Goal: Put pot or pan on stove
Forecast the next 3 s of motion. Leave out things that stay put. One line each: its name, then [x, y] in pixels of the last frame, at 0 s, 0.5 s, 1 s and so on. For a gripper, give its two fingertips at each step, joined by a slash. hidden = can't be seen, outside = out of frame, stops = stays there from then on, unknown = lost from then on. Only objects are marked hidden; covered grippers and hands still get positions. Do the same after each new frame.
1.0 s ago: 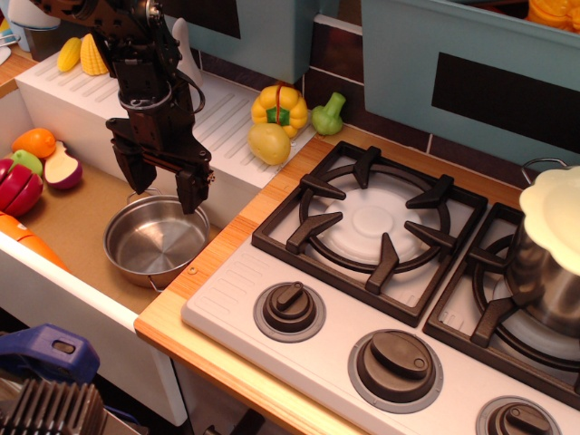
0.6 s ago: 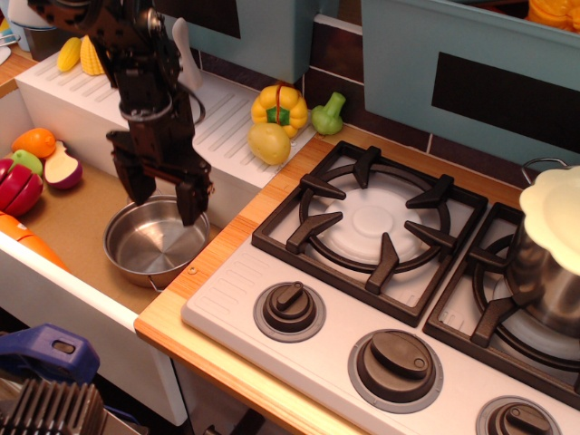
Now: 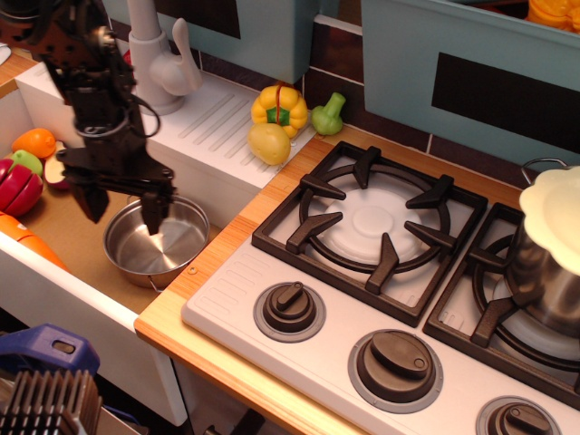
small steel pot: [157, 240] [157, 240] [157, 240] [148, 225] [135, 195] [216, 174] [335, 175]
black robot gripper: [95, 222]/[153, 233] [65, 237]/[120, 245] [85, 265]/[138, 267] [89, 235]/[112, 236] [80, 194]/[86, 195] [153, 174]/[160, 174] [267, 176]/[275, 176]

